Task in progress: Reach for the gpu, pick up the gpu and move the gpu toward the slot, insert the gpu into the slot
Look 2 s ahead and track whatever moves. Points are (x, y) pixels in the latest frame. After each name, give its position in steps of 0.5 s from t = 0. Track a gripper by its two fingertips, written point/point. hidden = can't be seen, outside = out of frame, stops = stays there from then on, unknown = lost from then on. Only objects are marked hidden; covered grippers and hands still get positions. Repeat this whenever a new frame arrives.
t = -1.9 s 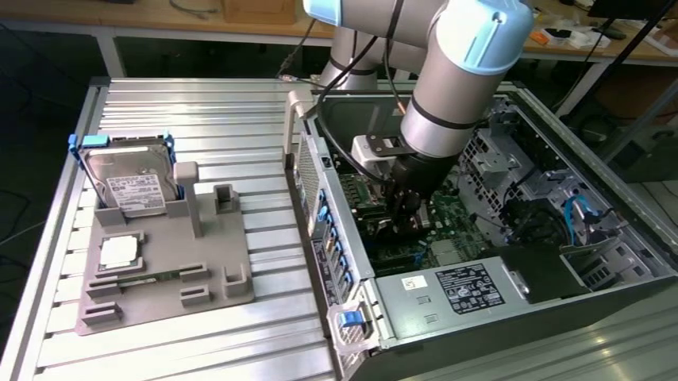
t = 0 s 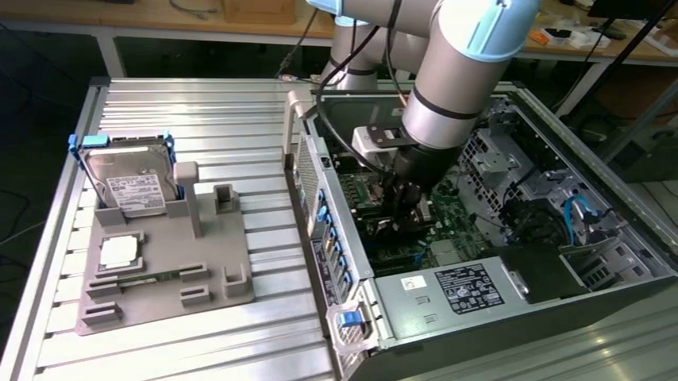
gripper: (384, 215)/(391, 232) (386, 211)/(393, 227) (387, 208)/(394, 225) (390, 213)/(392, 219) (391, 215)/(391, 216)

